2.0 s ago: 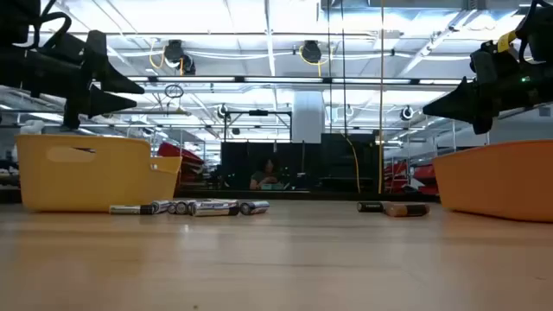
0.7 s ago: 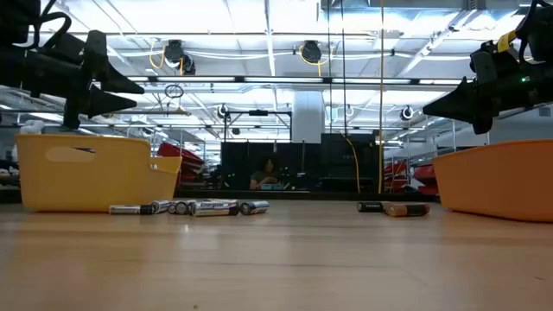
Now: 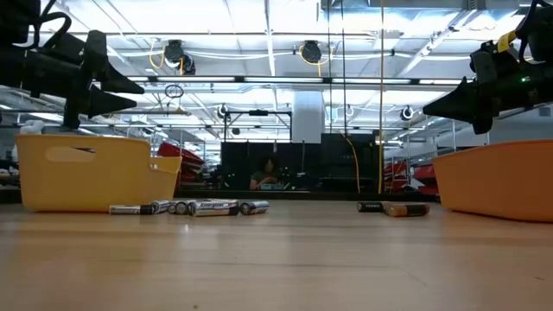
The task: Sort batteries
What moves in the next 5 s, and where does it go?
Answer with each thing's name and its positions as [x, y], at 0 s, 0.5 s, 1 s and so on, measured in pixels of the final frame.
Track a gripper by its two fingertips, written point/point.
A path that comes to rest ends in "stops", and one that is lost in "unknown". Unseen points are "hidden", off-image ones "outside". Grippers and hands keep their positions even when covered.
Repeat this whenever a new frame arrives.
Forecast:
robot's left gripper: [138, 101]/[144, 89] [138, 101]/[144, 89] [137, 95]/[144, 87] [137, 95]/[144, 87] [151, 68]/[153, 54] [193, 56]/[196, 45] [201, 60]/[204, 48] [241, 71]/[246, 65] [247, 113]/[253, 107] [243, 116]/[248, 115] [249, 108]/[253, 109]
robot's right gripper: [424, 111]/[424, 111] [422, 97]/[422, 97] [422, 80]/[422, 80] [421, 81]/[421, 81] [422, 71]/[422, 71] [421, 71]/[421, 71] [422, 60]/[422, 60] [380, 58]/[380, 58] [349, 119]/[344, 122] [371, 184]/[362, 181] [366, 204]/[357, 201]

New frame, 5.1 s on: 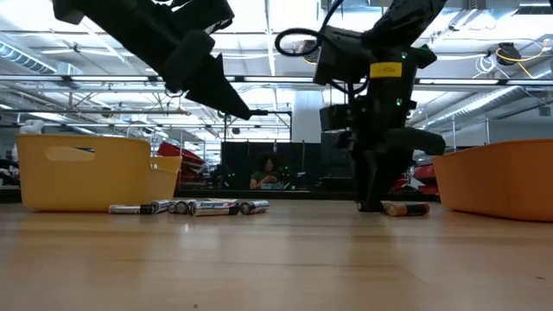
black and copper battery: [375, 206] [378, 207] [422, 124] hidden hidden hidden hidden hidden hidden hidden hidden
black and copper battery: [408, 210] [421, 211] [464, 215] [517, 221] [550, 226] hidden hidden hidden [445, 138] hidden hidden
black and copper battery: [394, 209] [395, 210] [404, 212] [415, 212] [428, 213] stops
robot's left gripper: [246, 112]/[250, 114] [242, 116]/[247, 119] [239, 124]/[245, 126] [249, 125]/[253, 126] [250, 131]/[256, 133] [250, 131]/[257, 130] [250, 130]/[256, 131] [248, 132]/[254, 133] [245, 136]/[250, 138] stops
robot's right gripper: [369, 208]/[359, 203] [369, 221]/[367, 220] [416, 128]/[415, 128] [466, 120]/[457, 124] [550, 135]/[485, 148] outside outside outside [461, 124]/[459, 124] [519, 114]/[501, 113] [522, 157]/[477, 160]

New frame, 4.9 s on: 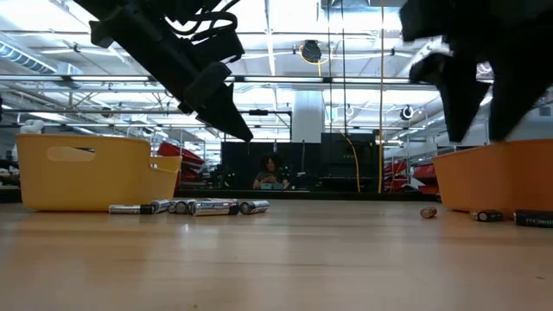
black and copper battery: [428, 213] [428, 213] [428, 213] [428, 213] [428, 213] [428, 213] [428, 213] [427, 212] [424, 209] [480, 104] hidden
black and copper battery: [544, 219] [546, 220] [544, 193] [538, 145] [534, 107] hidden hidden hidden hidden hidden hidden
robot's left gripper: [246, 136]/[251, 137] [243, 139]/[248, 141] [243, 140]/[247, 142] [245, 138]/[248, 140] [244, 138]/[248, 140] [248, 135]/[252, 137] [245, 139]/[248, 141] [240, 141]/[243, 143] [240, 141]/[243, 142] [239, 148]/[238, 144] [243, 137]/[245, 133]
robot's right gripper: [495, 141]/[458, 143] outside/[539, 196] outside/[543, 233] [525, 177]/[520, 177] [537, 115]/[523, 113] [448, 115]/[428, 115] [424, 180]/[406, 176] [445, 218]/[424, 212] [423, 207]/[422, 207] [490, 109]/[488, 109] [448, 111]/[442, 110]

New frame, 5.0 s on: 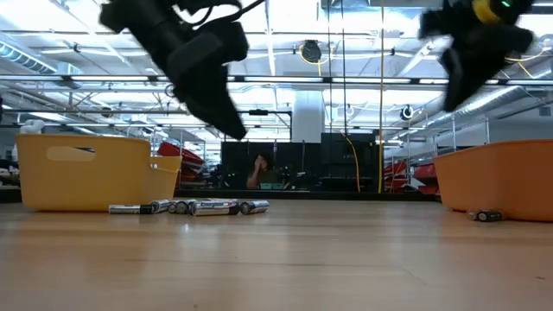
silver Energizer battery: [254, 207] [254, 207] [258, 207] [251, 191] [181, 150] hidden hidden hidden hidden hidden hidden
robot's left gripper: [243, 137]/[245, 133] [260, 177]/[268, 170] [254, 212]/[263, 214] [260, 212]/[260, 214] [184, 113]/[183, 113] [161, 119]/[159, 120] [180, 153]/[174, 163] [138, 147]/[123, 159] [218, 146]/[211, 155] [238, 170]/[233, 176] [233, 213]/[226, 220]
robot's right gripper: [448, 111]/[442, 110] [374, 87]/[373, 86] [373, 87]/[371, 86] [369, 84]/[368, 83] [382, 94]/[381, 93] [378, 90]/[377, 89] [377, 90]/[376, 89] [376, 89]/[376, 88] [369, 80]/[367, 82] [372, 102]/[370, 101] [372, 102]/[370, 101]

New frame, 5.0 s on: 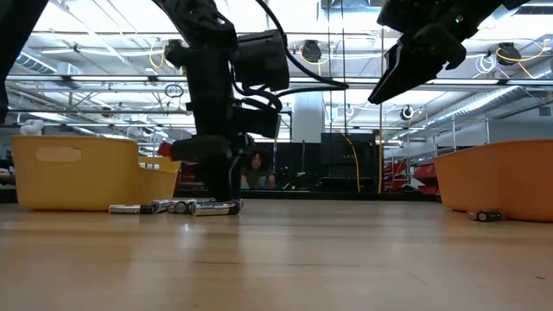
silver Energizer battery: [226, 204] [220, 136] hidden hidden hidden hidden hidden hidden hidden hidden hidden
thin silver Energizer battery: [131, 209] [131, 209] [131, 209] [131, 209] [131, 209] [131, 209] [136, 209] [168, 157] hidden hidden hidden
robot's left gripper: [233, 213]/[226, 220] [225, 142]/[225, 144] [162, 115]/[165, 113] [168, 168]/[158, 168] [135, 191]/[121, 198] [150, 195]/[138, 201] [141, 222]/[133, 228] [189, 173]/[188, 174] [127, 122]/[126, 123] [174, 113]/[168, 115] [167, 185]/[148, 191]
robot's right gripper: [372, 102]/[370, 101] [374, 103]/[371, 103] [371, 101]/[369, 101] [367, 96]/[366, 97] [366, 95]/[364, 96] [364, 93]/[362, 94] [364, 94]/[362, 94] [364, 94]/[362, 95] [365, 96]/[364, 97] [360, 90]/[359, 91] [361, 89]/[359, 91]

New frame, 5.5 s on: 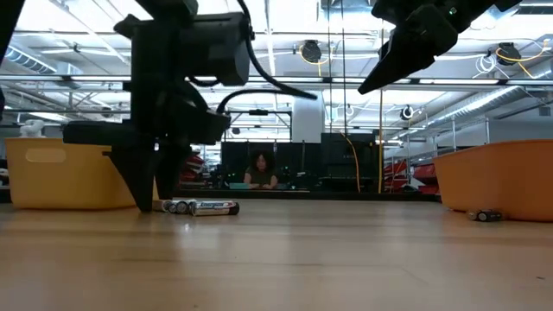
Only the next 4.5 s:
silver Energizer battery: [161, 206] [155, 172] hidden hidden hidden hidden hidden hidden hidden hidden
robot's left gripper: [166, 205]/[148, 211] [147, 195]/[144, 197] [140, 120]/[138, 121] [144, 123]/[139, 127] [186, 161]/[183, 167] [190, 189]/[186, 198] [192, 201]/[188, 209] [210, 165]/[206, 170] [190, 188]/[177, 194] [192, 194]/[177, 202]
robot's right gripper: [362, 89]/[359, 92] [361, 89]/[359, 91] [361, 89]/[359, 92] [361, 88]/[359, 91] [356, 81]/[354, 85] stops

